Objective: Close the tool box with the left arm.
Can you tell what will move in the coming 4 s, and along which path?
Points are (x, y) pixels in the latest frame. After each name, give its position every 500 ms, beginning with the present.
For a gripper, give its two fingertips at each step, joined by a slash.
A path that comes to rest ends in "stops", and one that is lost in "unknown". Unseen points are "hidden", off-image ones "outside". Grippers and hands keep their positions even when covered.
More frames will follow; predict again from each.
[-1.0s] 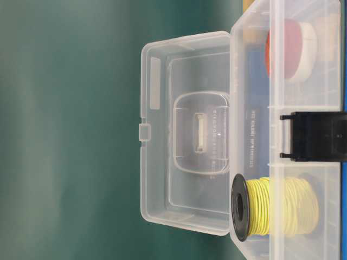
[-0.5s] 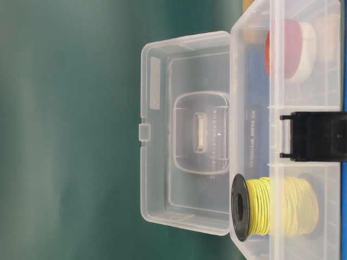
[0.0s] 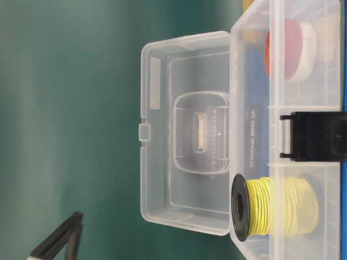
translucent plastic toolbox lid: (186, 133) (186, 133) (186, 133) (183, 133) (172, 133) (183, 131) (212, 131) (230, 132) (230, 132)
black robot gripper: (78, 212)/(82, 214) (116, 172)/(120, 175) (142, 166)/(146, 169) (146, 164)/(150, 167) (115, 156)/(120, 160) (147, 208)/(151, 216) outside outside outside

